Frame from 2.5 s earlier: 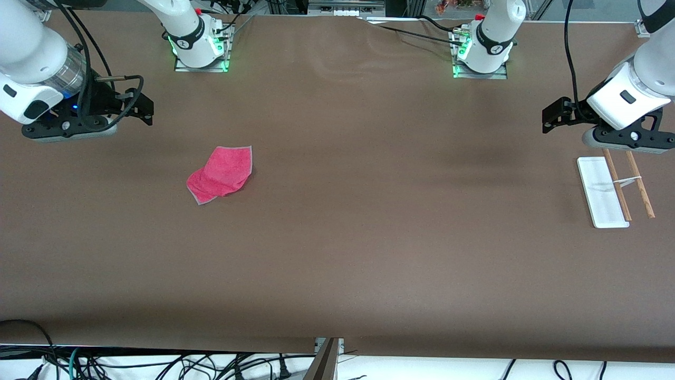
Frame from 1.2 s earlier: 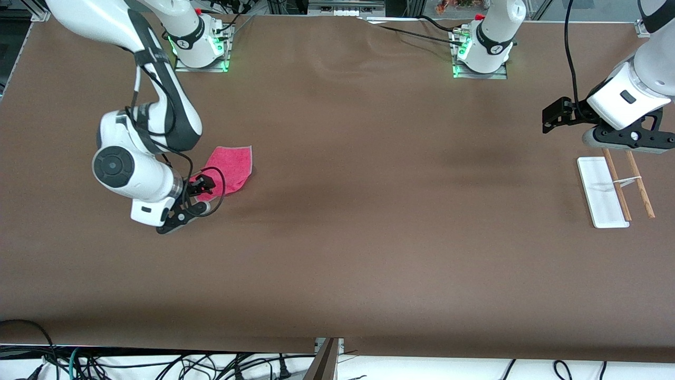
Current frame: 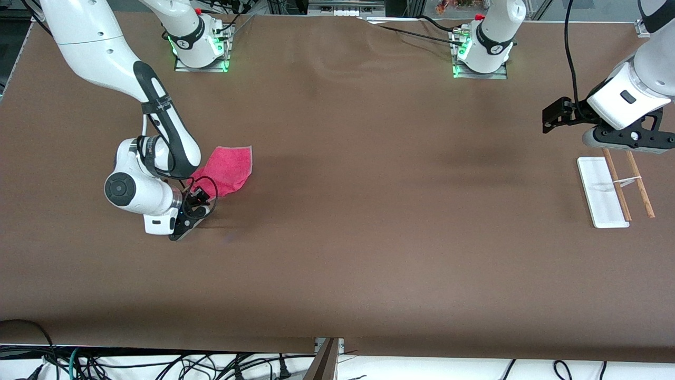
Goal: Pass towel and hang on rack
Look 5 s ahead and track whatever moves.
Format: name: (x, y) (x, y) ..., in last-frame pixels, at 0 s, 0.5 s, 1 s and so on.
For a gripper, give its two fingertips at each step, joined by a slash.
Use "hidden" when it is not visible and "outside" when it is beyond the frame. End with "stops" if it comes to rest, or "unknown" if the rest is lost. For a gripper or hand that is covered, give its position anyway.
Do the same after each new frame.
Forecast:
robot's right gripper: (191, 217)/(206, 203) (192, 213)/(206, 201) (192, 212)/(203, 202) (193, 210)/(205, 201) (200, 205)/(200, 204) (200, 205)/(200, 204) (193, 211)/(204, 201) (186, 214)/(207, 197) (187, 214)/(207, 197) (192, 211)/(200, 205) (196, 208)/(197, 207)

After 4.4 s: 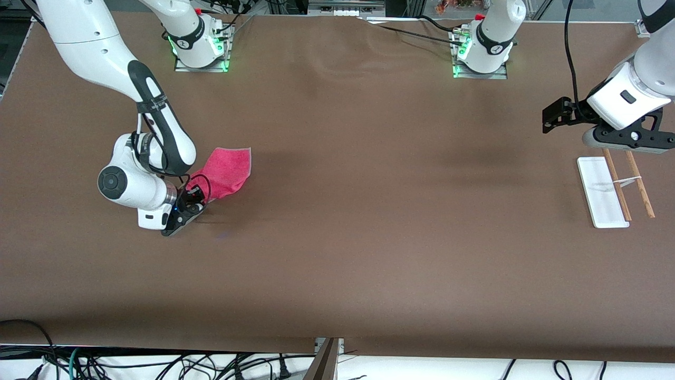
pink towel: (221, 175) (222, 175) (222, 175) (225, 175) (226, 176) (229, 177) (288, 139) (343, 119) (362, 123) (381, 128) (396, 133)
robot's left gripper: (546, 129)/(587, 134) (545, 129)/(587, 134) (546, 129)/(587, 134) (546, 129)/(587, 134) (546, 129)/(587, 134) (547, 129)/(589, 134) (544, 129)/(584, 134) (530, 123)/(568, 133) (485, 107)/(514, 129) (450, 118)/(464, 149) (431, 126)/(432, 160)
robot's right gripper: (191, 211)/(202, 203) (196, 208)/(197, 207) (196, 205)/(196, 205) (191, 196)/(191, 196) (192, 176)/(192, 176) (219, 146)/(220, 146) (276, 110)/(276, 110) (336, 88)/(337, 88) (379, 90)/(379, 90) (401, 93)/(401, 94) (411, 97)/(411, 97)

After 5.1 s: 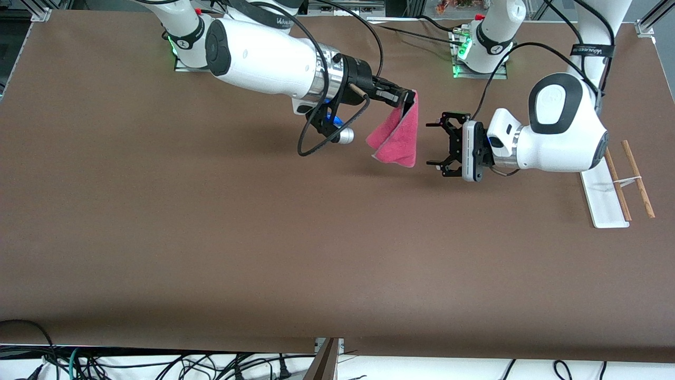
pink towel: (397, 134) (414, 126) (411, 128) (414, 127) (411, 142) (426, 167) (501, 172) (567, 183) (598, 182) (610, 181) (621, 181)
robot's left gripper: (429, 126)/(429, 160) (425, 129)/(424, 162) (415, 128)/(413, 152) (413, 141)/(413, 142) (415, 142)/(415, 142) (430, 146)/(430, 147) (506, 156)/(506, 157) (589, 168)/(589, 169) (645, 158)/(645, 159) (653, 164)/(653, 165) (652, 170)/(652, 170)
robot's right gripper: (412, 97)/(412, 97) (423, 93)/(424, 94) (426, 95)/(427, 96) (428, 97)/(428, 97) (422, 97)/(430, 103) (368, 119)/(393, 137) (315, 131)/(350, 135) (261, 139)/(301, 135) (191, 143)/(233, 134) (129, 142)/(170, 130) (93, 145)/(134, 134)

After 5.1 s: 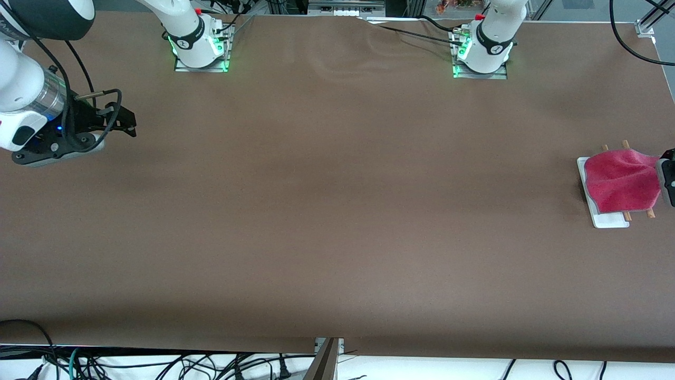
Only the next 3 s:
robot's left gripper: (651, 170)/(651, 171) (651, 161)/(656, 180) outside (636, 156)/(660, 183) (574, 162)/(610, 176) (561, 140)/(602, 144) (561, 129)/(602, 132)

